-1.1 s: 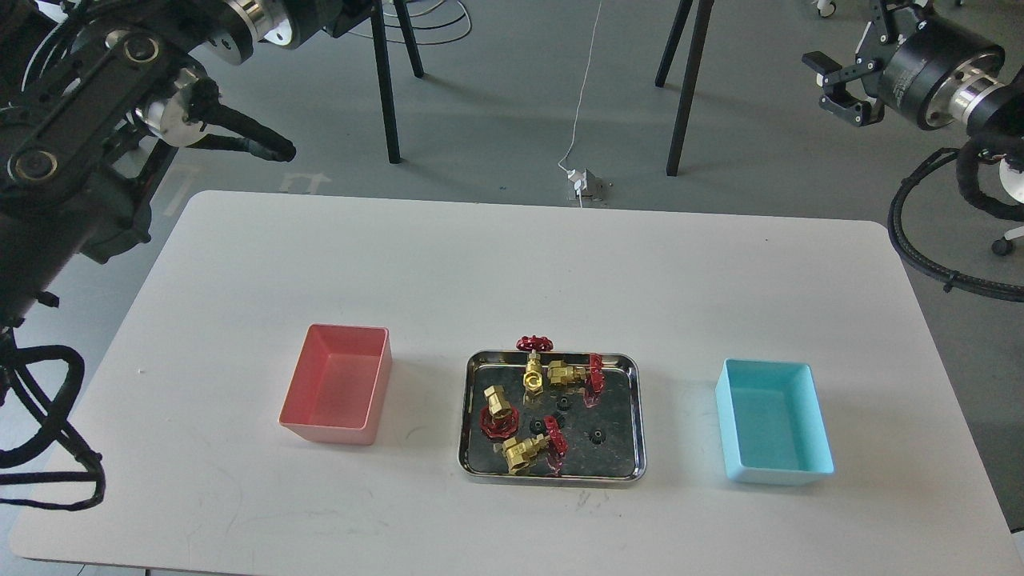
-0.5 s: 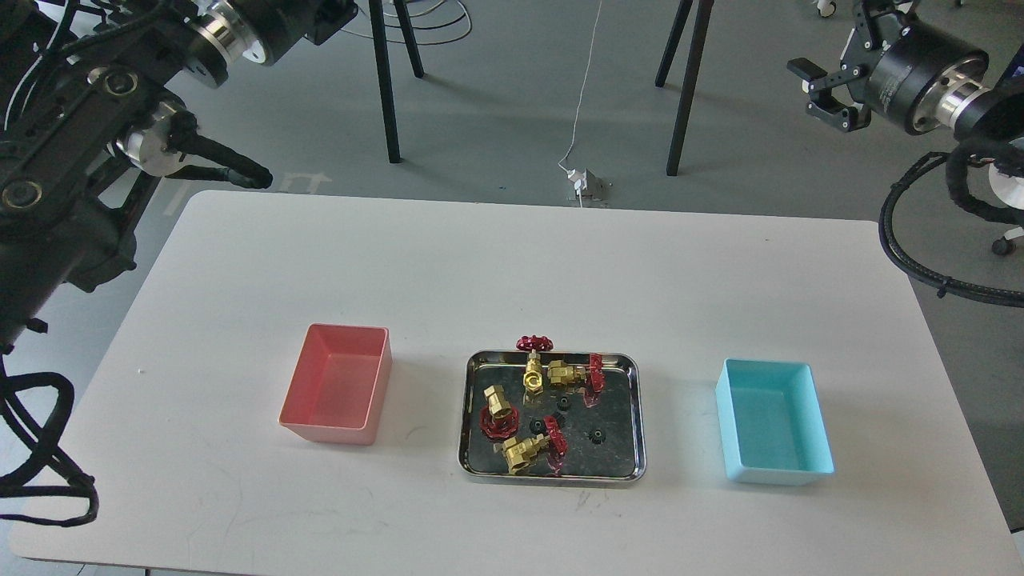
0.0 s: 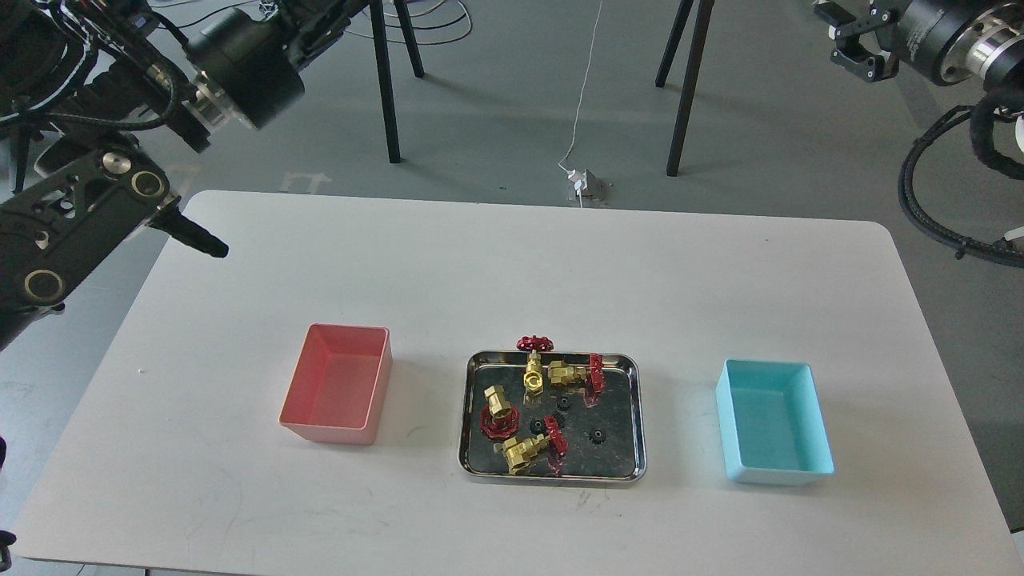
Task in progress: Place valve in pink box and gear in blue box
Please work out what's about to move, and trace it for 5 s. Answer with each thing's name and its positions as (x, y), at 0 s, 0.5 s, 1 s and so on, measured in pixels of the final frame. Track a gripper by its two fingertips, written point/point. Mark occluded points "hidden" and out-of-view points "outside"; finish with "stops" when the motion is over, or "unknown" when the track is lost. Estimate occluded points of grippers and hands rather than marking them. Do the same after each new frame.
brass valve with red handwheel: (498, 414) (498, 414) (498, 414) (498, 414) (498, 414) (494, 406) (418, 383) (336, 360) (334, 386) stops
robot's left gripper: outside/(378, 12) (465, 274)/(424, 222) (508, 383)/(469, 340) (533, 421)/(493, 381) (525, 408)/(512, 395) (515, 389)/(510, 384) (402, 323)/(397, 318) (353, 343)/(343, 335) (372, 375)/(333, 347) (295, 152)/(245, 156) outside
robot's right gripper: outside outside outside outside outside outside outside outside outside (675, 32)/(715, 81) (626, 365)/(674, 330)

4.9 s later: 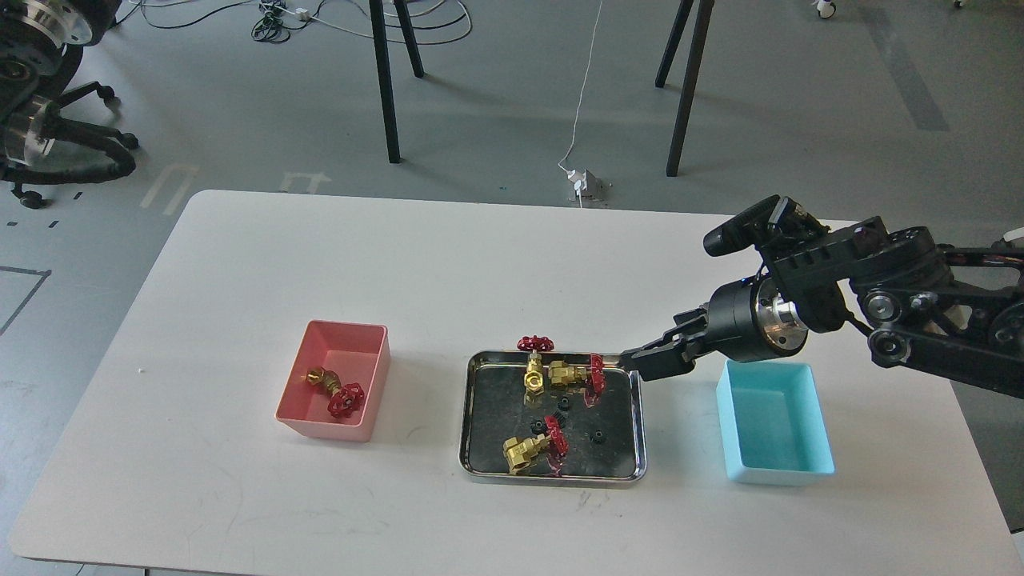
small black gear: (597, 435) (597, 435) hidden hidden hidden hidden hidden (590, 443) (591, 395) (761, 353) (749, 425)
robot's right gripper: (622, 353)/(672, 321) (609, 455)/(644, 403) (578, 450)/(606, 407) (576, 448)/(599, 410) (568, 451)/(586, 421) (571, 450)/(588, 422) (574, 449)/(591, 421) (592, 437)/(596, 430) (578, 392)/(581, 388) (763, 353)/(768, 350) (728, 428)/(777, 399)

